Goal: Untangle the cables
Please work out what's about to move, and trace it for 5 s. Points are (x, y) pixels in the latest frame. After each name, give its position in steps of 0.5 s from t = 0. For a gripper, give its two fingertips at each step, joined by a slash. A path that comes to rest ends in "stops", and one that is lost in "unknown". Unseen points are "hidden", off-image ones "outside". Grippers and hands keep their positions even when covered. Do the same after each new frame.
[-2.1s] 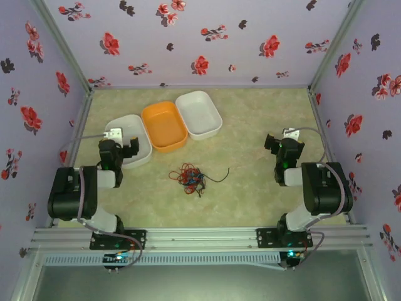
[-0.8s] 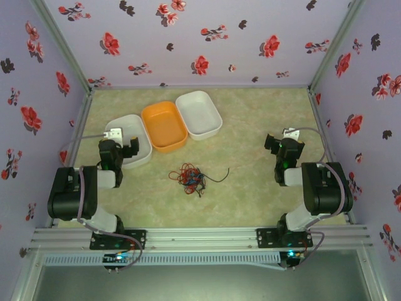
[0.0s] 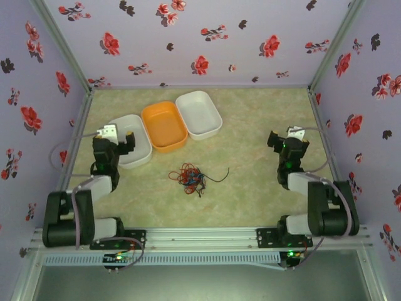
red cable: (190, 175) (190, 175) (190, 175) (190, 175) (190, 175) (190, 174) (195, 167) (206, 156) (220, 146) (233, 136) (247, 118)
red cable: (188, 176) (188, 176) (188, 176) (188, 176) (188, 176) (189, 176) (192, 170) (203, 159) (201, 159) (199, 159) (195, 161)
red cable: (190, 179) (190, 179) (190, 179) (190, 179) (190, 179) (191, 178) (195, 172) (206, 161) (206, 161) (206, 161) (203, 163)
red cable: (184, 177) (184, 177) (184, 177) (184, 177) (184, 177) (184, 177) (189, 172) (199, 162) (198, 164) (196, 165) (192, 168)
black cable: (200, 181) (200, 181) (200, 181) (200, 181) (200, 181) (200, 181) (204, 175) (214, 165) stops
blue cable: (195, 179) (195, 179) (195, 179) (195, 179) (195, 179) (195, 179) (198, 174) (207, 164) stops
robot's left gripper: (105, 135)/(128, 133) (117, 132)/(139, 129) (158, 140)/(178, 142) (162, 160)/(178, 159) (167, 168)/(178, 167) (170, 175)/(179, 174) (180, 166)/(180, 166) (192, 154)/(192, 154) (192, 158)/(192, 158) (186, 166)/(186, 167) (181, 172)/(181, 172)
robot's right gripper: (277, 132)/(299, 139) (266, 132)/(288, 138) (232, 141)/(248, 142) (203, 153)/(213, 151) (193, 163)/(199, 160) (191, 167)/(197, 164) (200, 157)/(200, 157) (216, 144)/(216, 144) (227, 134)/(228, 134) (248, 118)/(248, 118) (266, 98)/(267, 99)

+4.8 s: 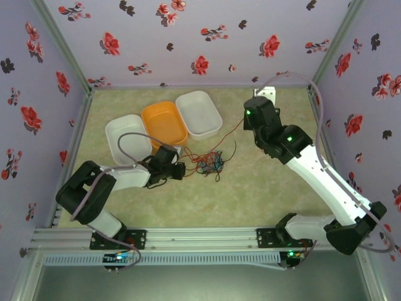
red cable: (241, 130) (248, 105) (227, 105) (209, 104) (199, 108) (197, 115) (197, 120) stops
robot's left gripper: (183, 170)/(184, 170) (178, 174)/(179, 174) (175, 169)/(187, 174) (156, 152)/(176, 155) (148, 144)/(168, 142) (148, 145)/(168, 141) (149, 146)/(169, 142) (150, 147)/(170, 143) (156, 147)/(174, 143) (171, 156)/(180, 154) (182, 156)/(182, 156)
robot's right gripper: (259, 109)/(260, 109) (273, 83)/(274, 83) (238, 77)/(239, 77) (214, 78)/(215, 78) (203, 86)/(204, 86) (198, 96)/(198, 96) (203, 106)/(204, 106) (201, 110)/(209, 109) (210, 115)/(224, 114) (211, 136)/(233, 135) (213, 137)/(235, 137)

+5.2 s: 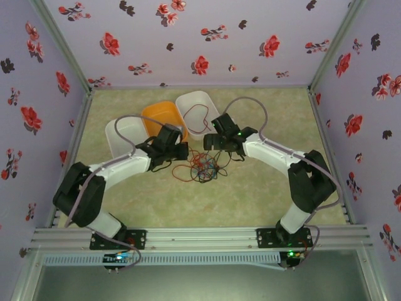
red cable: (196, 158) (197, 150) (194, 136) (195, 121) (196, 109) (196, 100) (199, 104) (199, 110) (197, 115) stops
red cable: (202, 165) (202, 168) (203, 173) stops
red cable: (189, 170) (190, 174) (191, 179) stops
black cable: (210, 168) (211, 174) (212, 179) stops
blue cable: (206, 168) (207, 175) (208, 181) stops
robot's left gripper: (186, 150)/(186, 150) (188, 142)/(188, 142) (180, 125)/(180, 125) (179, 109)/(179, 109) (183, 96)/(183, 96) (185, 87)/(185, 87) (187, 90)/(187, 90) (188, 102)/(188, 102) (185, 106)/(192, 106) (180, 100)/(194, 100) (175, 102)/(196, 103)
robot's right gripper: (209, 143)/(231, 143) (204, 155)/(225, 155) (216, 161)/(236, 164) (224, 156)/(245, 159) (233, 134)/(256, 138) (237, 129)/(261, 133) (237, 128)/(261, 133) (235, 128)/(258, 133) (234, 128)/(257, 133) (235, 126)/(259, 132) (233, 130)/(254, 134)

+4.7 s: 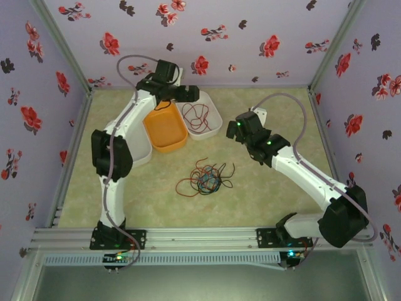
red cable: (206, 174) (206, 174) (206, 174) (206, 174) (206, 173) (206, 173) (207, 172) (214, 165) (222, 156) (234, 138) (246, 122)
red cable: (192, 179) (192, 179) (192, 179) (192, 179) (192, 179) (192, 179) (192, 179) (193, 177) (194, 174) (196, 171) (199, 170)
blue cable: (209, 181) (209, 181) (209, 181) (209, 181) (209, 181) (209, 181) (209, 181) (210, 179) (211, 175) (214, 168) (214, 171)
robot's left gripper: (176, 96)/(196, 95) (169, 115)/(190, 116) (159, 150)/(180, 151) (172, 171)/(190, 174) (177, 180)/(191, 182) (178, 181)/(190, 183) (179, 181)/(187, 183) (181, 181)/(183, 181) (179, 181)/(179, 181) stops
robot's right gripper: (235, 126)/(258, 132) (228, 135)/(247, 138) (213, 149)/(226, 148) (214, 163)/(221, 161) (211, 165)/(216, 164) (209, 167)/(214, 165) (210, 166)/(211, 166) (220, 151)/(221, 151) (231, 140)/(232, 140) (251, 120)/(252, 120) (265, 103)/(266, 103)

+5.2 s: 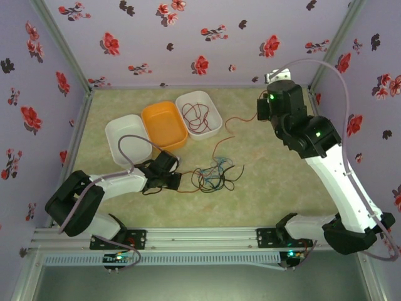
red cable: (252, 114) (257, 92) (231, 93) (216, 93) (205, 95) (200, 110) (200, 114) stops
red cable: (200, 170) (199, 172) (197, 172) (196, 172) (196, 172) (196, 172) (196, 172) (196, 171) (196, 168) (195, 166) (192, 165)
robot's left gripper: (177, 181)/(177, 181) (176, 182)/(176, 182) (173, 177)/(173, 177) (172, 176)/(172, 176) (173, 175)/(173, 175) (174, 175)/(174, 175) (174, 175)/(174, 175) (174, 173)/(174, 173) (173, 168)/(173, 168) (172, 162)/(172, 162) (172, 158)/(172, 158)
robot's right gripper: (271, 95)/(271, 95) (277, 74)/(278, 74) (245, 73)/(246, 73) (227, 77)/(227, 77) (217, 78)/(217, 77) (211, 96)/(212, 96) (208, 113)/(213, 113) (201, 114)/(207, 114) (204, 118)/(216, 118) (214, 147)/(236, 146) (214, 157)/(235, 156)

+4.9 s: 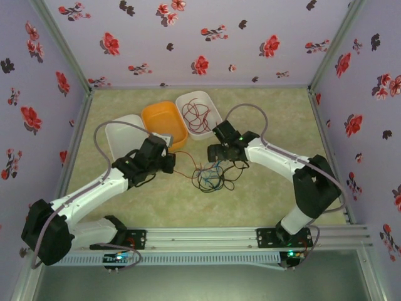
red cable: (193, 166) (190, 163) (178, 156) (165, 146) (150, 129) (144, 111) (167, 101) (178, 94) (188, 87) (195, 96) (201, 105)
robot's left gripper: (173, 158)/(173, 158) (169, 154)/(169, 154) (155, 143)/(155, 143) (138, 133)/(138, 133) (125, 124)/(125, 124) (125, 103)/(125, 103) (150, 80)/(150, 80) (161, 62)/(161, 62) (175, 66)/(175, 66) (179, 77)/(179, 77) (192, 92)/(192, 92)
robot's right gripper: (214, 155)/(236, 154) (215, 163)/(236, 162) (221, 165)/(242, 165) (222, 164)/(244, 164) (224, 165)/(246, 166) (225, 164)/(246, 165) (224, 152)/(246, 154) (231, 141)/(254, 143) (236, 135)/(260, 139) (238, 132)/(262, 136) (239, 133)/(263, 137)

